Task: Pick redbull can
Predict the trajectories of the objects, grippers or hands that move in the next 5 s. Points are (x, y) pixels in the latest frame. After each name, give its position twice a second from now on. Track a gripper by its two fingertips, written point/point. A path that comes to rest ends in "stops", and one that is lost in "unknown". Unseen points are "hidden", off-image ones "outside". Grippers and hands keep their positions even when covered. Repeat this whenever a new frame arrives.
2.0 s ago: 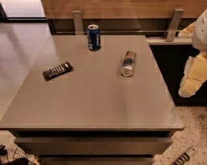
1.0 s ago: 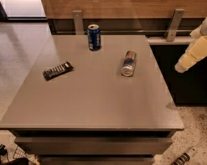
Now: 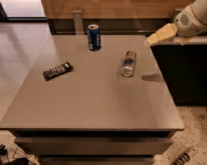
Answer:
robot gripper: (146, 44)/(182, 44) (140, 39)/(181, 45) (137, 38)/(180, 46) (129, 43)/(173, 48) (121, 46)/(166, 51) (114, 49)/(157, 54) (107, 53)/(149, 57) (108, 57)/(148, 63) (111, 63)/(147, 67) (118, 66)/(146, 67) (120, 66)/(140, 66)

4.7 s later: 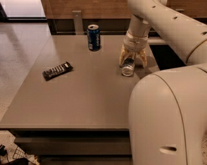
silver and blue Red Bull can: (129, 63) (129, 63) (130, 61) (134, 56) (144, 45) (149, 34) (151, 32) (152, 35) (148, 46) (142, 56) (137, 61)
robot gripper: (121, 66)/(145, 67) (120, 65)/(138, 65) (121, 63)/(136, 63) (125, 57)/(140, 57) (135, 45)/(150, 46) (141, 33)/(154, 35) (143, 31)/(155, 31) (144, 34)/(156, 33) (141, 47)/(152, 43) (134, 57)/(146, 51) (130, 63)/(142, 55)

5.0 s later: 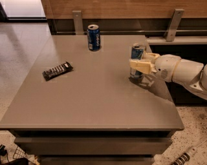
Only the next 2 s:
silver and blue Red Bull can: (137, 61) (135, 65) (134, 65) stops
robot gripper: (130, 63)/(142, 55) (127, 67)/(140, 58) (126, 68)/(138, 59) stops

